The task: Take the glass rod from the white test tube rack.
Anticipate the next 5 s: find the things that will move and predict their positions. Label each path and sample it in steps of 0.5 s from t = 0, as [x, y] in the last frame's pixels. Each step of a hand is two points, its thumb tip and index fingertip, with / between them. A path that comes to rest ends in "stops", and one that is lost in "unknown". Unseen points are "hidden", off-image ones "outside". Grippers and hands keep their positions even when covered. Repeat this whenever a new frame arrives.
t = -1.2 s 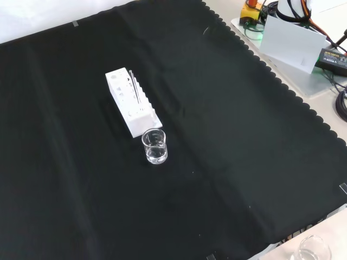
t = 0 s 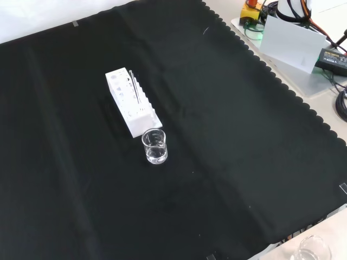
white five-fingered robot hand: outside outside outside outside [149, 32]/[107, 29] [146, 44]/[106, 42] [145, 56]/[106, 56] [144, 62]/[108, 64] [142, 67]/[108, 71] [140, 72]/[108, 76] [138, 77]/[109, 81]

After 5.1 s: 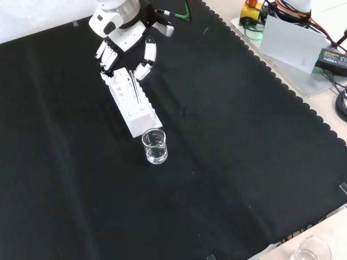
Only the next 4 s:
clear glass rod: [137, 97] [137, 97] [137, 97] [137, 97] [138, 98] [140, 95] [141, 87] [143, 79] [145, 76]
white five-fingered robot hand: [137, 77]/[109, 82] [137, 78]/[113, 83] [136, 78]/[120, 82] [136, 80]/[127, 81] [137, 81]/[129, 81] [141, 77]/[133, 78] [143, 65]/[135, 67] [146, 55]/[136, 57] [147, 51]/[138, 53]

